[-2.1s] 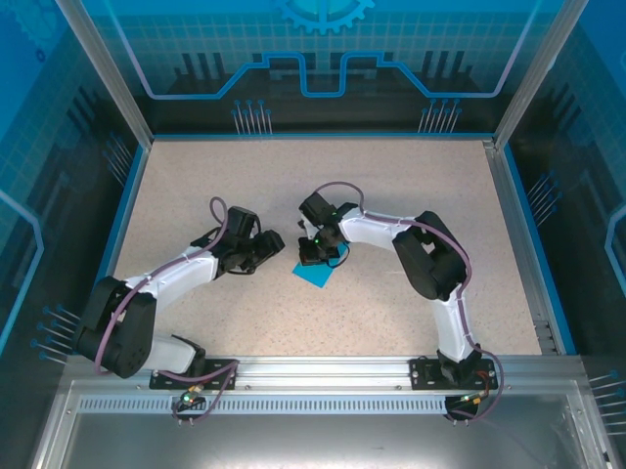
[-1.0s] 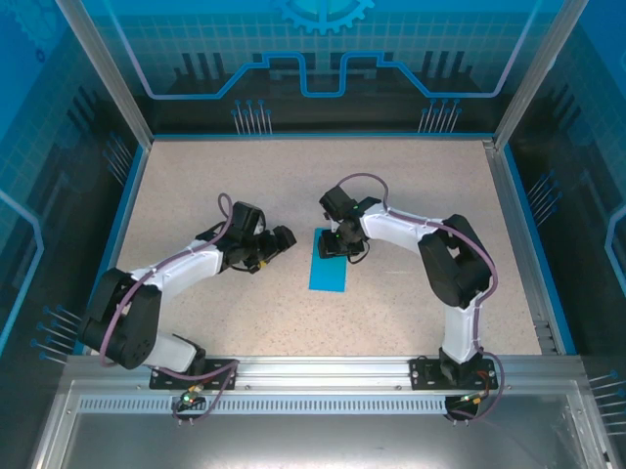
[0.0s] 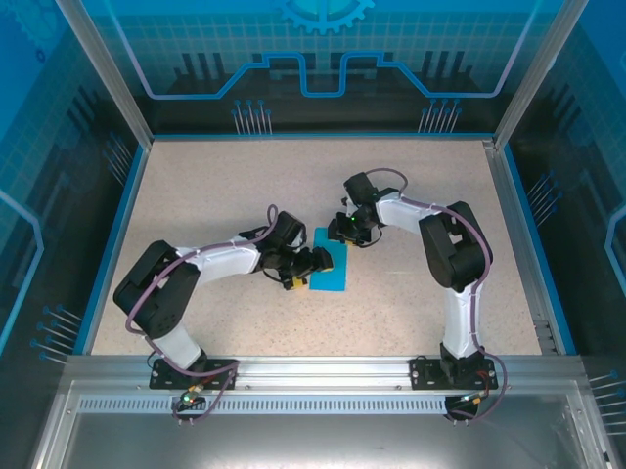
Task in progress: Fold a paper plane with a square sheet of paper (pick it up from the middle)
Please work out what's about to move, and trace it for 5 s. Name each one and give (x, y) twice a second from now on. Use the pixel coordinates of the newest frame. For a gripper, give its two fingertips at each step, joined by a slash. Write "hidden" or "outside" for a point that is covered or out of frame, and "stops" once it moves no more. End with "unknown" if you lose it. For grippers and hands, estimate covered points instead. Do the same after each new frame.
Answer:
robot's left gripper: (306, 282)/(329, 270) (308, 288)/(333, 276) (309, 287)/(335, 276) (312, 285)/(335, 276) (317, 272)/(339, 264) (313, 271)/(336, 264) (312, 274)/(334, 267) (310, 276)/(334, 269) (313, 281)/(336, 272) (315, 282)/(334, 274) (323, 275)/(337, 269)

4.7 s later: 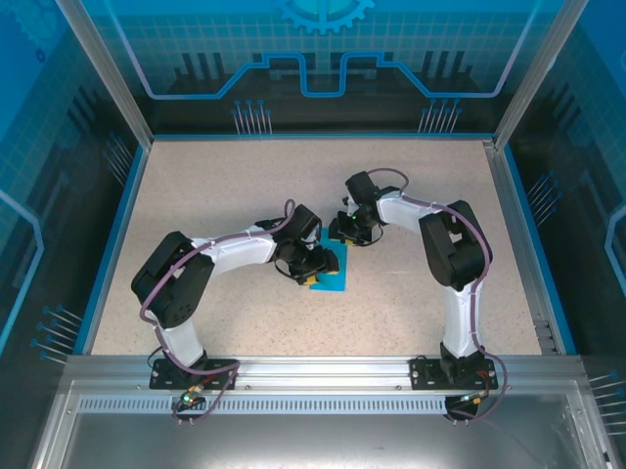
robot's left gripper: (319, 280)/(335, 273) (325, 270)/(339, 263) (328, 264)/(343, 257) (327, 265)/(341, 257) (329, 263)/(339, 258) (330, 263)/(338, 258) (330, 262)/(338, 258) (334, 258)/(340, 255) (333, 262)/(338, 260) stops
robot's right gripper: (332, 240)/(343, 243) (333, 240)/(342, 242) (333, 239)/(342, 242) (349, 237)/(358, 241) (343, 253)/(350, 255) (343, 257)/(350, 259) (345, 264)/(346, 265) stops

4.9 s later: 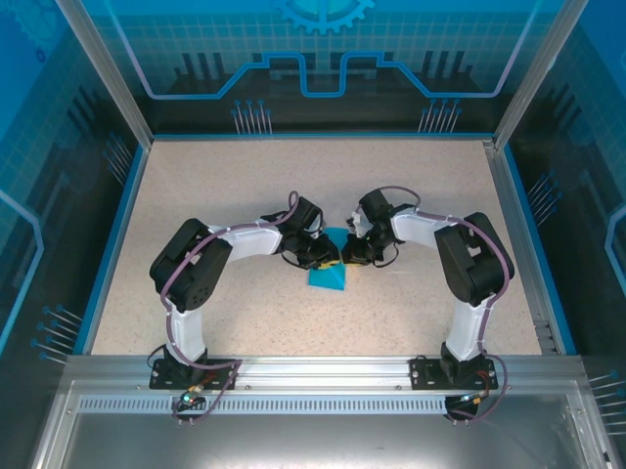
robot's right gripper: (344, 263)/(345, 264) (343, 265)/(344, 265) (343, 264)/(344, 265) (343, 264)/(344, 265) (343, 264)/(344, 264) (343, 255)/(347, 256) (337, 283)/(338, 283) (337, 287)/(339, 287) stops

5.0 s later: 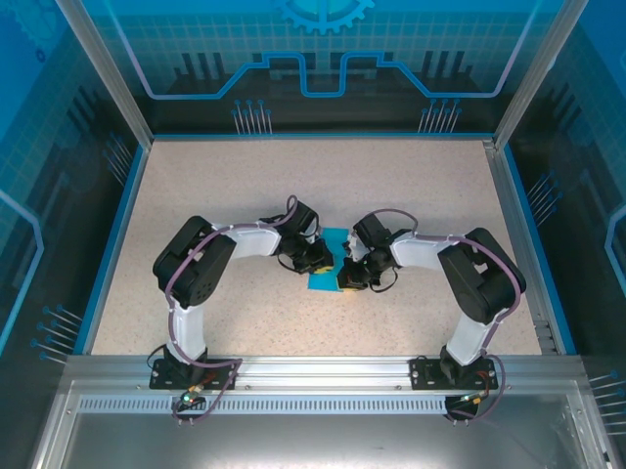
robot's left gripper: (328, 269)/(331, 268) (319, 262)/(322, 261) (309, 249)/(311, 247) (328, 258)/(330, 258) (321, 261)/(322, 261) (321, 262)/(323, 262) (321, 262)/(323, 261) (322, 262)/(323, 262) (323, 262)/(324, 262) (323, 262)/(324, 262) (334, 268)/(335, 268)
robot's right gripper: (340, 289)/(341, 289) (340, 289)/(341, 289) (341, 289)/(341, 289) (341, 289)/(341, 289) (340, 288)/(341, 288) (333, 278)/(333, 278) (335, 279)/(336, 279) (344, 290)/(345, 290) (335, 276)/(336, 276) (341, 282)/(341, 282) (341, 282)/(341, 282)

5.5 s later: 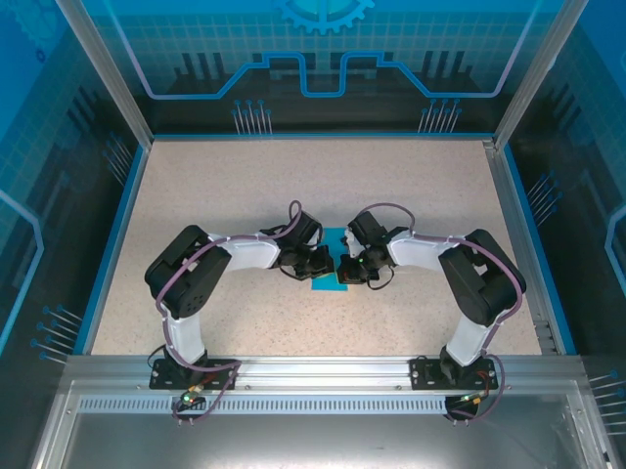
robot's left gripper: (330, 272)/(332, 272) (323, 267)/(324, 266) (310, 253)/(311, 253) (324, 263)/(325, 262) (323, 265)/(324, 265) (325, 263)/(326, 262) (324, 263)/(325, 263) (323, 263)/(324, 263) (322, 259)/(331, 255) (315, 266)/(325, 261) (317, 265)/(327, 259)
robot's right gripper: (341, 282)/(341, 282) (341, 282)/(341, 282) (341, 282)/(341, 282) (333, 272)/(333, 272) (332, 275)/(332, 275) (333, 275)/(333, 275) (333, 275)/(333, 275) (348, 289)/(348, 289) (347, 266)/(354, 266) (342, 259)/(348, 260) (346, 256)/(346, 256)

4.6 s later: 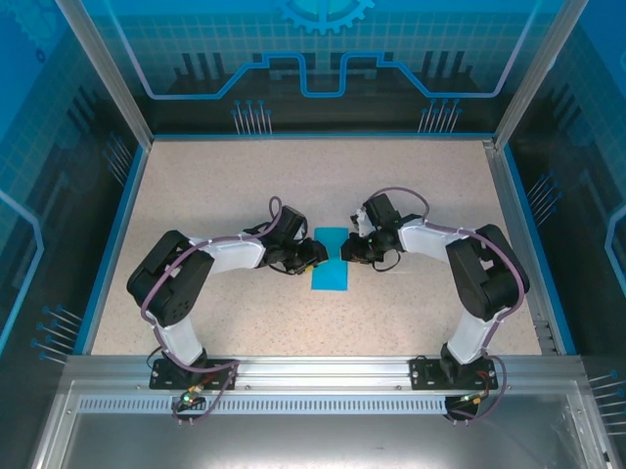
blue folded paper sheet: (331, 258) (331, 258) (331, 258) (326, 247) (297, 220) (284, 227) (301, 236) (315, 241) (320, 245) (325, 249) (329, 251)
robot's left gripper: (316, 265)/(326, 260) (318, 265)/(328, 260) (327, 260)/(331, 258) (324, 253)/(325, 253) (296, 216)/(297, 216) (298, 231)/(299, 231) (321, 242)/(325, 244) (328, 250)/(342, 255) (310, 227)/(343, 224) (264, 253)/(294, 241) (252, 251)/(282, 236)
robot's right gripper: (342, 258)/(346, 258) (346, 256)/(347, 256) (347, 257)/(350, 257) (361, 240)/(380, 245) (381, 232)/(413, 242) (395, 238)/(427, 250) (405, 239)/(436, 253) (403, 241)/(434, 255) (385, 225)/(416, 235) (313, 232)/(333, 233) (298, 251)/(314, 250)

